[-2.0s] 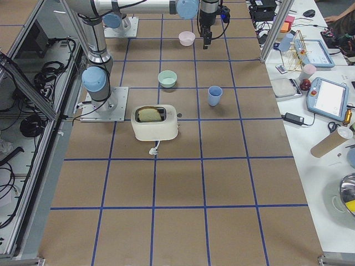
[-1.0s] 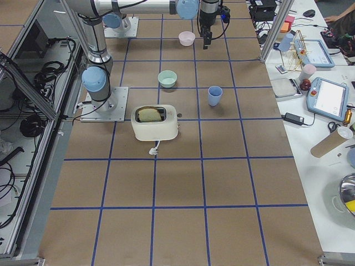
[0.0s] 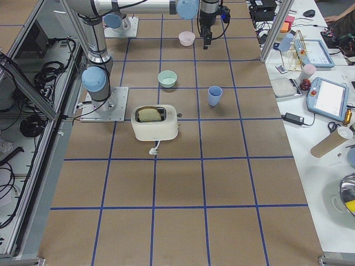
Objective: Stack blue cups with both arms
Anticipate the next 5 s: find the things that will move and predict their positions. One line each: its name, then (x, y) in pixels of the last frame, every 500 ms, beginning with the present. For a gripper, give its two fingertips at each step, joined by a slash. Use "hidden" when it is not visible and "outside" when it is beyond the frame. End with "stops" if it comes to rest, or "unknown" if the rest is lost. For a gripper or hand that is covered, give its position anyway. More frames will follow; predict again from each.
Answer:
blue cup: (215, 96) (215, 96) (215, 96) (215, 96) (215, 96) (215, 96) (215, 96) (215, 96) (214, 93) (214, 88) (214, 84)
blue cup: hidden hidden hidden hidden hidden hidden hidden (188, 48) (186, 50) (183, 53) (181, 56)
right gripper: (206, 49)/(205, 47) (206, 49)/(205, 47) (206, 49)/(205, 47) (206, 49)/(205, 47) (208, 55)/(207, 52) (212, 67)/(211, 65) (218, 89)/(217, 85) (218, 99)/(215, 93) (217, 98)/(215, 92) (217, 93)/(215, 89) (216, 88)/(215, 85)
left gripper: outside outside outside outside outside outside (209, 23)/(208, 20) (192, 43)/(192, 41) (188, 47)/(187, 44) (186, 46)/(186, 42) (185, 44)/(184, 41)

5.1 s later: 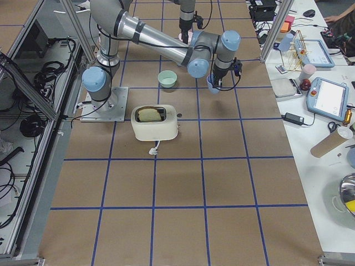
blue cup: (214, 84) (203, 68) (192, 52) (182, 38) (182, 42) (181, 46) (180, 50) stops
right gripper: (216, 88)/(215, 85) (205, 71)/(204, 68) (193, 54)/(193, 51) (182, 40)/(182, 37) (182, 44)/(182, 41) (182, 48)/(182, 44) (183, 51)/(183, 47) (192, 52)/(192, 48) (200, 52)/(199, 49) stops

